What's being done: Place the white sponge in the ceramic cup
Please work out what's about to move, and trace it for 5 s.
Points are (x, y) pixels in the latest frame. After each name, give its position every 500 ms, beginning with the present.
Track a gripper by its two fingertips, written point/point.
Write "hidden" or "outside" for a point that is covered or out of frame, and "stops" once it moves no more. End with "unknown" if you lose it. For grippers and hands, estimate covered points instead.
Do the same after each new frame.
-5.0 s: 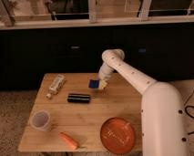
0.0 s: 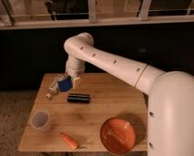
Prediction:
blue and white sponge: (66, 84) (63, 87) (60, 90) (58, 92) (55, 95) (54, 97) (52, 100) (51, 102) (49, 105) (48, 107) (46, 110)
robot's right gripper: (72, 86)/(70, 84) (69, 88)/(67, 86) (66, 90)/(64, 88) (64, 93)/(61, 91) (62, 96)/(60, 93) (61, 98)/(58, 96) (59, 100)/(56, 98) (56, 103)/(54, 101) (55, 106)/(52, 104) (54, 108)/(51, 106) (53, 110)/(50, 108)

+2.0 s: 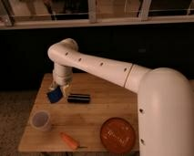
blue and white sponge: (55, 95) (54, 97) (52, 100) (51, 102) (49, 105) (48, 107) (46, 110) (46, 111) (46, 113) (46, 115) (45, 114)
robot's right gripper: (62, 96)/(60, 93) (61, 98)/(58, 96) (59, 100)/(56, 98) (56, 103)/(54, 101) (55, 106)/(52, 104) (54, 108)/(51, 106) (53, 110)/(50, 108) (53, 111)/(50, 110) (53, 113)/(50, 111) (53, 115)/(50, 113) (53, 115)/(50, 113)

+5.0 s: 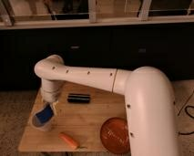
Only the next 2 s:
blue and white sponge: (45, 114) (41, 114) (39, 115) (39, 116) (41, 118)
robot's right gripper: (53, 115)/(50, 113) (48, 115)/(45, 113) (50, 117)/(38, 110) (52, 119)/(32, 109) (50, 119)/(31, 109)

